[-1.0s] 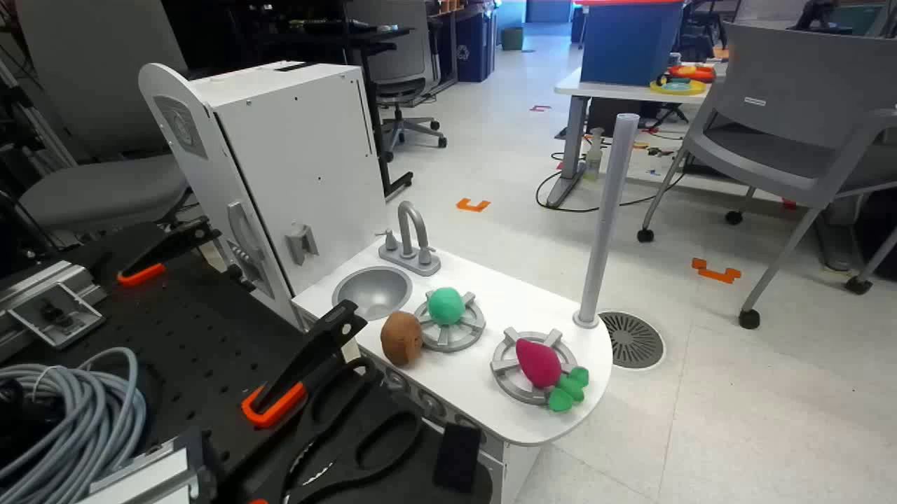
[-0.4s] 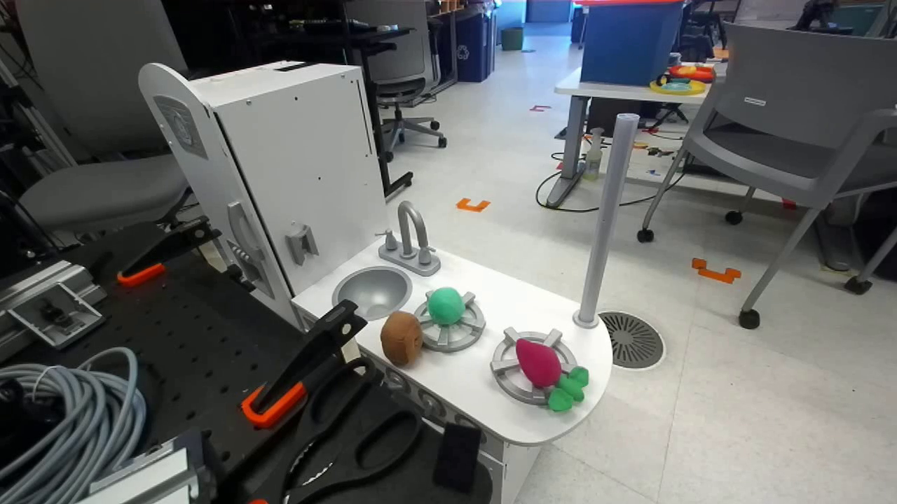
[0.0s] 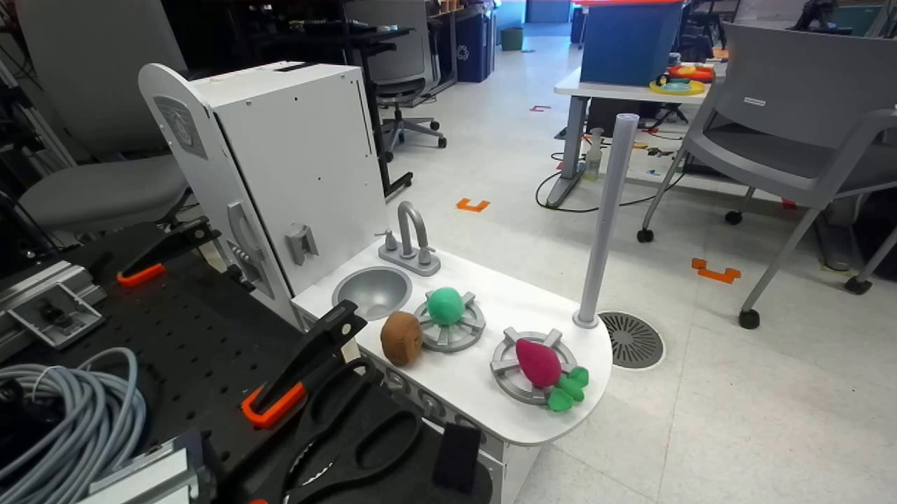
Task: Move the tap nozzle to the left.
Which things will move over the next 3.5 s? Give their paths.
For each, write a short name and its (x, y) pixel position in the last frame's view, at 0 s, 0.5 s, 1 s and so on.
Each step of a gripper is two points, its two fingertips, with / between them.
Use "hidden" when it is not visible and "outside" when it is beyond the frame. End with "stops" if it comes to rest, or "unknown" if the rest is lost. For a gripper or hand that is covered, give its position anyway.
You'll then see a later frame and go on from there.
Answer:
grey toy tap nozzle: (412, 227) (412, 227) (412, 227) (412, 227) (412, 227) (409, 227) (396, 226) (389, 225)
gripper: outside (512, 95)/(412, 120) (497, 219)/(432, 230) (455, 236)/(406, 247) (440, 220)/(397, 236) (424, 224)/(383, 243) (402, 235)/(360, 251) (373, 225)/(328, 234)

